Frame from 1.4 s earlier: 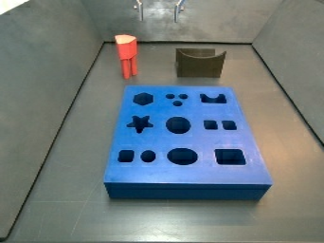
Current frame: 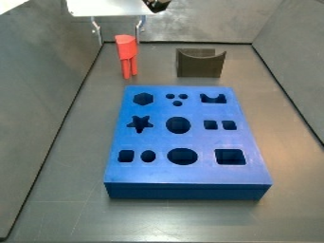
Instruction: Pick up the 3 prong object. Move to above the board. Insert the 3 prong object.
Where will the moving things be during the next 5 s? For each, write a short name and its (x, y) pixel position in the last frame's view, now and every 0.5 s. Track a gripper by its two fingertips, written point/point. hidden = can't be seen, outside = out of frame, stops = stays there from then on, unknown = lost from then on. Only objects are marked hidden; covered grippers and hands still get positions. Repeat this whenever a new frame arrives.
red three-prong peg: (127, 55) (124, 55) (121, 55) (118, 49) (115, 41) (112, 29) (108, 12) (104, 2) hidden hidden hidden
gripper: (137, 43)/(105, 45) (128, 49)/(114, 50) (129, 49)/(114, 50) (127, 49)/(113, 50) (125, 38)/(110, 39) (122, 21)/(106, 23) outside/(100, 0) outside outside outside outside

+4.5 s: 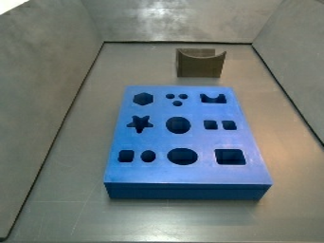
red three-prong peg: hidden hidden hidden hidden (167, 21) (174, 42) (178, 59) (178, 66) (178, 71) (180, 77) (181, 83)
gripper: outside outside outside outside (181, 3)/(156, 5) (188, 34)/(166, 38) (188, 48)/(169, 53) (188, 55)/(171, 61) (187, 59)/(170, 65) (187, 62)/(171, 68) (191, 72)/(175, 78)

